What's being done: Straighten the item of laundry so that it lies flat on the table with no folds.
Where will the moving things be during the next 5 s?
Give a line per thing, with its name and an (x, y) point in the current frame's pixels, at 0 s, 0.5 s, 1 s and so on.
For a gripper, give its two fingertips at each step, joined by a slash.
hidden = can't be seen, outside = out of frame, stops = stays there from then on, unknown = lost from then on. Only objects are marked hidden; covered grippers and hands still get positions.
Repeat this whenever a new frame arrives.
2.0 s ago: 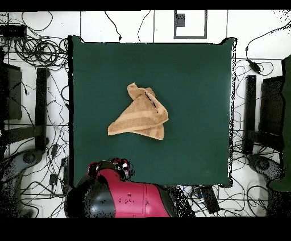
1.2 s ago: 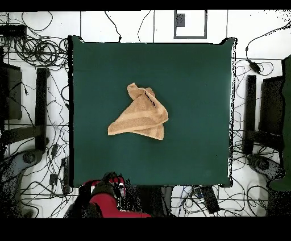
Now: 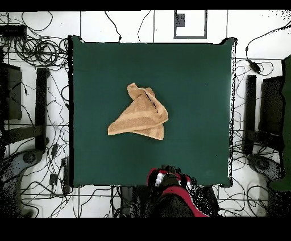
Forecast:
gripper: (172, 166)/(172, 166) (189, 166)/(189, 166) (183, 168)/(183, 168) (174, 171)/(174, 171) (156, 171)/(156, 171) (140, 174)/(140, 174) (141, 171)/(141, 171) (142, 176)/(142, 176) (141, 190)/(141, 190) (143, 194)/(143, 194) (149, 172)/(149, 172)

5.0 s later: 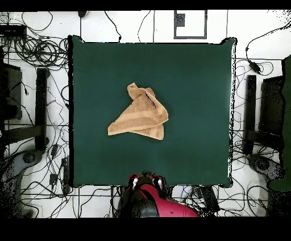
gripper: (149, 172)/(149, 172) (155, 154)/(155, 154) (157, 140)/(157, 140) (157, 134)/(157, 134) (156, 130)/(156, 130) (159, 126)/(159, 126) (158, 128)/(158, 128) (156, 127)/(156, 127) (155, 128)/(155, 128) (149, 126)/(149, 126) (151, 121)/(151, 121)

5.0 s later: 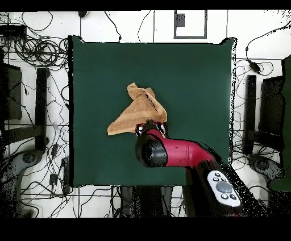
gripper: (151, 121)/(151, 121) (154, 118)/(154, 118) (153, 120)/(153, 120) (148, 121)/(157, 120) (148, 121)/(157, 120) (147, 122)/(157, 121) (147, 127)/(156, 125) (142, 132)/(151, 128) (140, 132)/(148, 128) (137, 133)/(145, 128) (140, 135)/(148, 130)

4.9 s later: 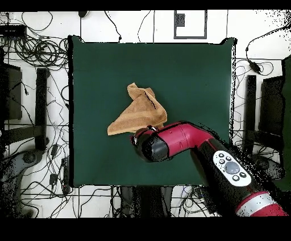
gripper: (139, 135)/(147, 130) (144, 134)/(151, 129) (143, 134)/(151, 129) (141, 137)/(149, 131) (142, 135)/(150, 129) (145, 144)/(153, 138) (144, 149)/(152, 142) (138, 136)/(146, 130) (137, 116)/(144, 110) (143, 107)/(151, 101) (149, 104)/(157, 99)

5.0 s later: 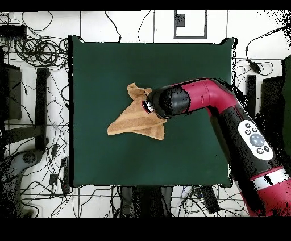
gripper: (149, 104)/(157, 99) (149, 104)/(157, 99) (144, 108)/(152, 103) (146, 109)/(154, 104) (153, 108)/(161, 102) (156, 110)/(164, 105) (155, 109)/(163, 104) (150, 113)/(158, 109) (149, 116)/(157, 111) (151, 116)/(158, 111) (151, 120)/(158, 115)

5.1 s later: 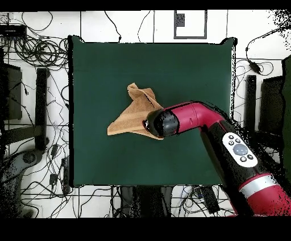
gripper: (150, 121)/(158, 117) (147, 130)/(154, 125) (142, 135)/(149, 129) (144, 134)/(151, 128) (145, 132)/(152, 127) (149, 125)/(156, 119) (149, 121)/(154, 114) (148, 121)/(152, 114) (149, 122)/(153, 114) (157, 121)/(161, 113) (156, 119)/(161, 111)

